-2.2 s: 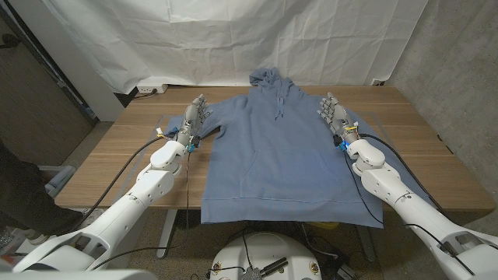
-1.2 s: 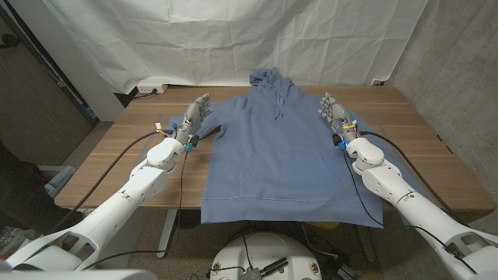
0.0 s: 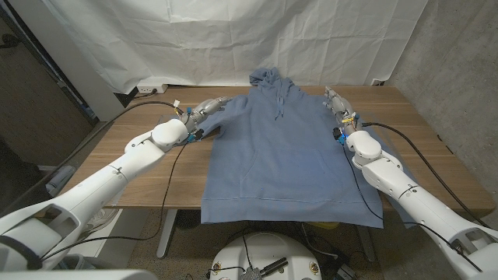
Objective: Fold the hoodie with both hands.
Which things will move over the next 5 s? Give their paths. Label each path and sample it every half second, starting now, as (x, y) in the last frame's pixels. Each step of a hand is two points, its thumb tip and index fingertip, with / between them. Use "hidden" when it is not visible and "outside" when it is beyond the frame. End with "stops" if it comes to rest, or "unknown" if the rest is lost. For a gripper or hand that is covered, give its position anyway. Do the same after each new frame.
left robot hand: (224, 109)/(232, 99) (226, 111)/(236, 107) (228, 114)/(235, 115) (231, 118)/(230, 120) (234, 123)/(225, 124) (235, 128)/(225, 126) stops
right robot hand: (324, 103)/(327, 88) (328, 100)/(327, 85) (331, 99)/(329, 84) (335, 93)/(339, 87) (340, 88)/(350, 91) (346, 90)/(361, 96) (350, 93)/(369, 99) (353, 101)/(370, 104) (355, 117)/(371, 117) (359, 131)/(374, 133) (361, 137)/(376, 142)
person's hand: outside outside outside outside (76, 61)/(77, 67) (60, 62)/(61, 69) (39, 47)/(42, 55) (25, 37)/(31, 47) (20, 41)/(29, 50) (21, 42)/(30, 51) (24, 42)/(34, 51)

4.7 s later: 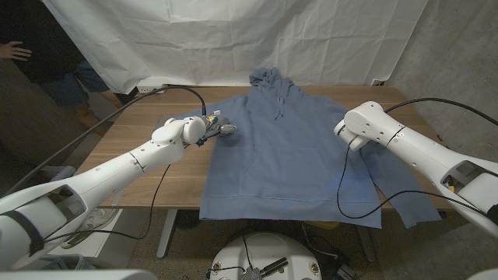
blue hoodie: (286, 155) (286, 155) (286, 155) (286, 155) (286, 154) (286, 153) (284, 152) (281, 151) (278, 149) (273, 148) (269, 147)
right robot hand: (360, 135)/(375, 138) (362, 138)/(376, 144) (356, 136)/(367, 141) (351, 134)/(359, 137) (346, 126)/(352, 126) (340, 117)/(347, 114) (333, 108)/(339, 105) (326, 98)/(332, 95) (318, 87)/(324, 85) (307, 79)/(314, 76) (295, 71)/(302, 68)

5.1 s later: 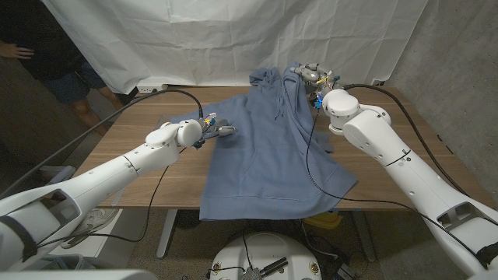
blue hoodie: (268, 147) (263, 147) (257, 148) (254, 149) (252, 150) (250, 151) stops
left robot hand: (235, 130)/(227, 126) (235, 131)/(226, 127) (235, 132)/(226, 128) (235, 132)/(225, 128) (235, 133)/(225, 128) (235, 133)/(225, 128) (233, 133)/(223, 128) (230, 130)/(219, 125) (220, 121)/(212, 116) (209, 109)/(204, 103) (200, 97)/(196, 91)
right robot hand: (292, 69)/(300, 66) (276, 65)/(285, 61) (261, 62)/(270, 59) (250, 66)/(258, 63) (239, 71)/(246, 67) (229, 75)/(235, 71) (222, 82)/(228, 78) (218, 89)/(224, 86) (217, 95)/(223, 91) (215, 101)/(220, 97) (210, 107)/(216, 104)

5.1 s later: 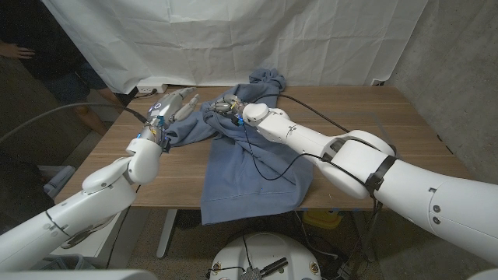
left robot hand: (198, 95)/(195, 89) (197, 89)/(194, 82) (198, 88)/(195, 80) (202, 89)/(200, 80) (205, 89)/(204, 81) (210, 87)/(209, 79) (217, 82)/(215, 74) (219, 76)/(219, 69) (211, 75)/(210, 69) (199, 78)/(201, 71) (195, 78)/(198, 71)
right robot hand: (209, 108)/(215, 105) (213, 117)/(218, 114) (212, 116)/(220, 119) (217, 109)/(223, 115) (223, 99)/(229, 107) (232, 93)/(240, 97) (246, 96)/(255, 92) (260, 102)/(269, 97) (270, 110)/(281, 106) (280, 122)/(294, 119) (287, 133)/(302, 131)

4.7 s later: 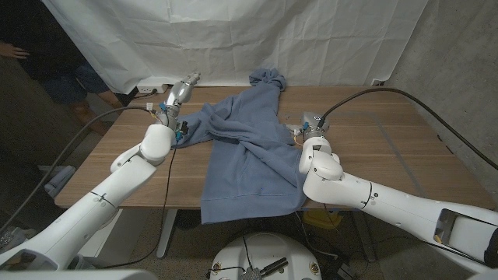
left robot hand: (195, 79)/(198, 72) (194, 78)/(198, 71) (194, 77)/(199, 70) (195, 77)/(199, 69) (195, 75)/(200, 68) (197, 74)/(202, 67) (199, 73)/(204, 65) (197, 72)/(203, 64) stops
right robot hand: (285, 127)/(300, 124) (289, 138)/(304, 136) (292, 145)/(306, 143) (294, 150)/(305, 149) (294, 152)/(300, 151) (293, 148)/(298, 145) (289, 143)/(295, 139) (277, 138)/(283, 133) (264, 133)/(270, 127) (250, 127)/(257, 120) (234, 121)/(242, 114)

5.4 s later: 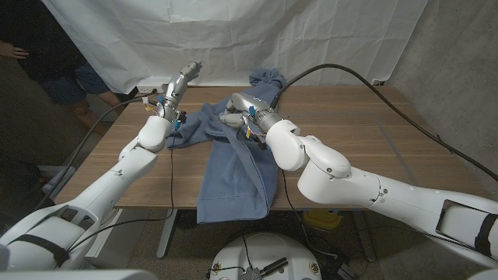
right robot hand: (219, 117)/(227, 111) (203, 124)/(210, 117) (194, 130)/(201, 125) (190, 145)/(196, 140) (185, 151)/(198, 153) (188, 147)/(202, 152) (204, 136)/(213, 133) (221, 136)/(228, 122) (234, 142)/(241, 122) (244, 145)/(246, 123) (247, 149)/(249, 131)

